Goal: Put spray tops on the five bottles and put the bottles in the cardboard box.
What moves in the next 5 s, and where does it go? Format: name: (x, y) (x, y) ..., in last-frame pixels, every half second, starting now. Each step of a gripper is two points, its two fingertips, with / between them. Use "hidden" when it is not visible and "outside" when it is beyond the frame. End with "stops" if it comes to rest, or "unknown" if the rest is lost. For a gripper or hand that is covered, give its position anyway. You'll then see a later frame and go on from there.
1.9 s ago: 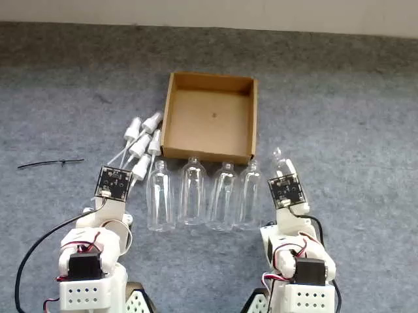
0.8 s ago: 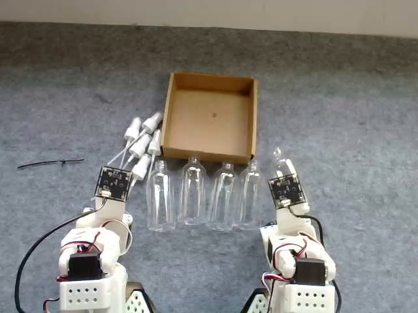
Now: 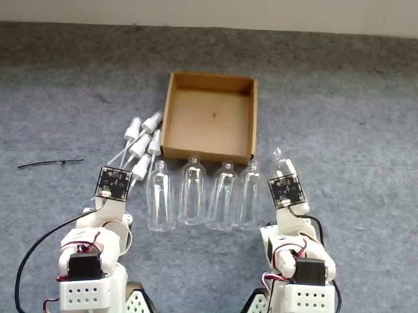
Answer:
clear plastic bottle: (285, 183) (285, 183) (285, 183) (289, 182) (292, 181) (292, 181) (292, 181) (290, 181) (289, 180) (283, 177) (293, 175)
right gripper: (278, 203)/(284, 202) (278, 203)/(284, 202) (278, 203)/(284, 202) (290, 197)/(296, 196) (297, 190)/(304, 189) (288, 175)/(301, 172) (263, 156)/(290, 145) (263, 168)/(291, 155) (264, 170)/(291, 156) (264, 170)/(289, 159) (279, 161)/(304, 154)

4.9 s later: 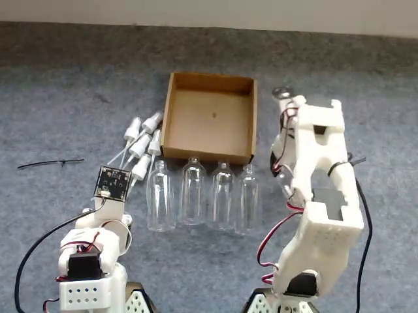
clear plastic bottle: (293, 175) hidden (302, 187) (293, 209) (286, 213) (283, 215) (283, 215) (275, 206) (254, 198) (241, 193) (234, 188)
white spray top: (131, 133) (131, 133) (131, 133) (131, 133) (131, 133) (129, 132) (119, 119) (100, 106) (97, 109) (131, 103) (181, 85)
left gripper: (112, 190)/(117, 191) (88, 189)/(95, 192) (69, 184)/(78, 188) (59, 117)/(76, 123) (100, 123)/(119, 130) (123, 127)/(135, 131) (114, 112)/(127, 117) (95, 97)/(109, 101) (94, 92)/(116, 97) (132, 82)/(158, 90) (183, 63)/(209, 73)
right gripper: (274, 170)/(299, 161) (297, 126)/(325, 124) (287, 162)/(315, 161) (277, 190)/(306, 188) (269, 195)/(298, 191) (266, 198)/(295, 192) (266, 198)/(295, 192) (254, 185)/(284, 178) (229, 176)/(260, 164) (213, 173)/(245, 159) (208, 171)/(240, 155)

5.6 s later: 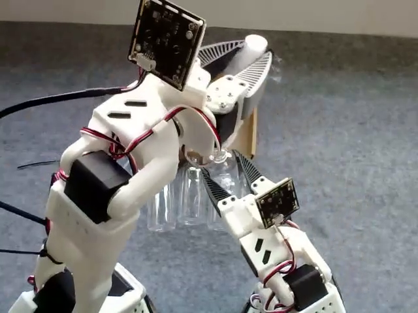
clear plastic bottle: (227, 182) (226, 182) (226, 181) (226, 182) (228, 182) (235, 180) (239, 179) (239, 179) (237, 178) stops
white spray top: (242, 64) (236, 62) (235, 64) (239, 71) (241, 80) (239, 119) (236, 137) (233, 137) (234, 141) (234, 145) (235, 141)
left gripper: (244, 41)/(270, 52) (237, 40)/(263, 51) (235, 43)/(260, 54) (238, 52)/(263, 62) (240, 63)/(263, 74) (234, 108)/(253, 118) (228, 130)/(246, 140) (225, 126)/(243, 137) (223, 123)/(241, 133) (221, 120)/(239, 129) (160, 106)/(184, 113)
right gripper: (201, 168)/(234, 150) (201, 167)/(233, 150) (201, 167)/(233, 150) (201, 168)/(234, 151) (203, 168)/(236, 152) (213, 168)/(245, 154) (217, 169)/(250, 153) (217, 168)/(250, 151) (216, 166)/(250, 151) (216, 164)/(250, 151) (216, 162)/(250, 151)

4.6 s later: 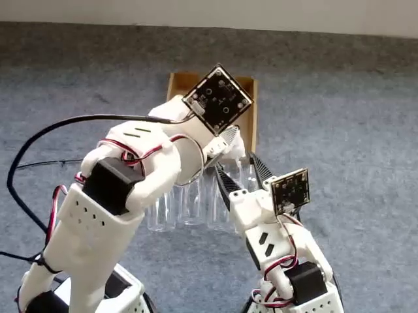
clear plastic bottle: (236, 178) (235, 178) (233, 129) (182, 87) (175, 78) (188, 76) (187, 84) (187, 82) (189, 81) (189, 82) (190, 85)
white spray top: (234, 146) (235, 140) (238, 96) (180, 52) (174, 44) (189, 44) (187, 55) (188, 52) (191, 52) (191, 53) (192, 56)
left gripper: (220, 119)/(238, 128) (145, 103)/(170, 110) (103, 142)/(127, 147) (99, 147)/(121, 151) (100, 147)/(122, 152) (104, 147)/(127, 153) stops
right gripper: (216, 164)/(250, 151) (216, 161)/(250, 151) (215, 115)/(250, 104) (164, 75)/(195, 68) (159, 67)/(188, 60) (173, 65)/(201, 60) (173, 75)/(200, 68) (173, 73)/(201, 66) (176, 72)/(204, 65) (176, 73)/(204, 66) (176, 74)/(208, 68)

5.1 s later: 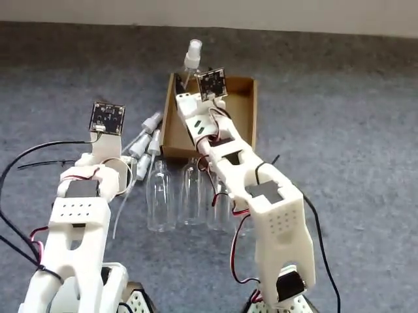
clear plastic bottle: (248, 201) (248, 201) (248, 201) (248, 201) (248, 201) (248, 201) (248, 201) (248, 201) (249, 201) (260, 202) (281, 204)
right gripper: (176, 74)/(210, 68) (176, 74)/(210, 68) (174, 58)/(208, 52) (171, 24)/(207, 19) (182, 10)/(218, 8) (214, 47)/(250, 41) (243, 59)/(278, 55) (245, 137)/(277, 133) (238, 186)/(267, 181) (246, 195)/(273, 192) (266, 198)/(292, 195)

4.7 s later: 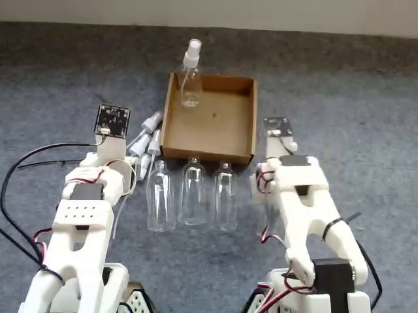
clear plastic bottle: (268, 203) (289, 205) (302, 209) (298, 206) (295, 205) (296, 208) (296, 211) (294, 214) (302, 215) (320, 181) (293, 147)
right gripper: (253, 196)/(280, 194) (275, 199)/(300, 196) (285, 205)/(311, 202) (282, 194)/(307, 192) (279, 189)/(305, 187) (280, 192)/(306, 190) (280, 196)/(305, 194) (277, 200)/(302, 198) (287, 202)/(312, 201) (306, 167)/(335, 169) (276, 133)/(309, 130)

